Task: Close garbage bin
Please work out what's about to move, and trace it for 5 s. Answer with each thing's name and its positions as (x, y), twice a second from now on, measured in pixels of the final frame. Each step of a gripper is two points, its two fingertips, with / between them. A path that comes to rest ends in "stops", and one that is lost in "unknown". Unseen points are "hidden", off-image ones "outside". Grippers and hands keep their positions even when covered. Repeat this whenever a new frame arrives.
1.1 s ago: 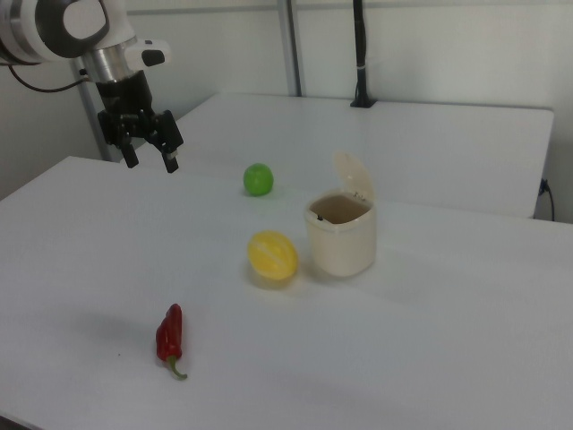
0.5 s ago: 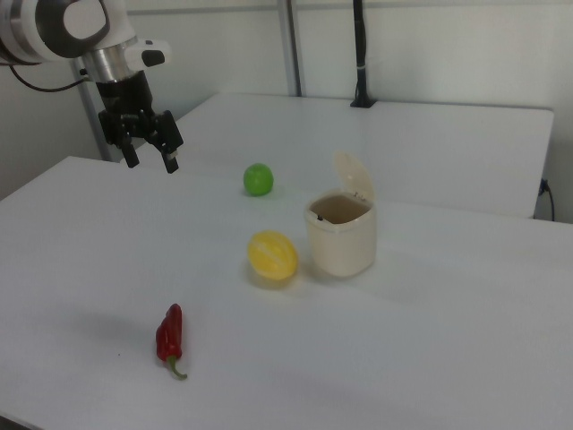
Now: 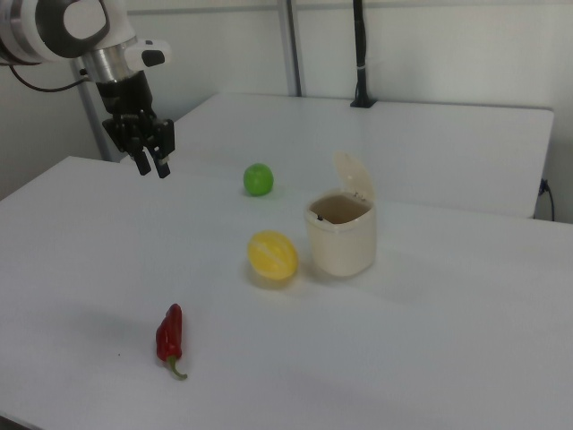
cream bin lid: (354, 176) (354, 176) (354, 176) (354, 176) (354, 176) (354, 176) (352, 180) (349, 185) (345, 191) (343, 196) (341, 202)
gripper: (168, 176)/(150, 174) (160, 177)/(159, 176) (197, 173)/(197, 173) (268, 165)/(268, 165) (318, 152)/(318, 152) (362, 140)/(362, 139) (367, 151)/(367, 151) (359, 161)/(358, 161) (349, 178)/(349, 178) (325, 193)/(325, 192) (330, 201)/(330, 201)

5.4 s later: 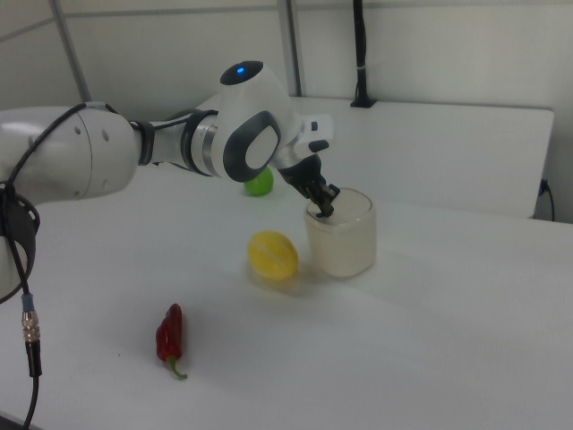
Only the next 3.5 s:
gripper: (332, 213)/(332, 213) (332, 213)/(331, 213) (332, 213)/(331, 213) (320, 188)/(320, 187) (231, 177)/(231, 176) (149, 180)/(148, 180) (134, 179)/(124, 178) (150, 173)/(114, 170)

